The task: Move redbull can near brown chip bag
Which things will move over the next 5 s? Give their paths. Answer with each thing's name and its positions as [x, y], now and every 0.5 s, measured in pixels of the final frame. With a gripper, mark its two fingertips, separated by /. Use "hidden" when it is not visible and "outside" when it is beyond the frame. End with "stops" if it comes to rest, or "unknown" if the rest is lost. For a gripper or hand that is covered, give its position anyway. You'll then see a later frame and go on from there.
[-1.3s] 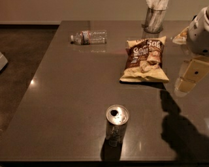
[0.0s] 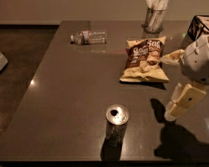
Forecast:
redbull can: [116, 126] [116, 126] [116, 126] [116, 126] [115, 122] [117, 113] [128, 97] [138, 81] [149, 69] [153, 72] [156, 75]
robot gripper: [161, 60]/[168, 118] [141, 73]/[151, 135] [126, 80]/[138, 146] [115, 86]/[125, 149] [110, 95]/[115, 136] [112, 97]/[114, 120] [123, 82]/[124, 104] [134, 68]/[134, 87] [145, 55]/[145, 73] [151, 58]/[150, 75] [154, 62]/[152, 77]

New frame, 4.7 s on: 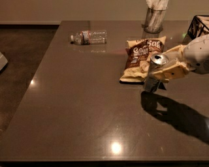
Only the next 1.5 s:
robot gripper: [153, 59]/[152, 76] [154, 63]/[152, 78] [154, 64]/[152, 78] [154, 65]/[152, 78]

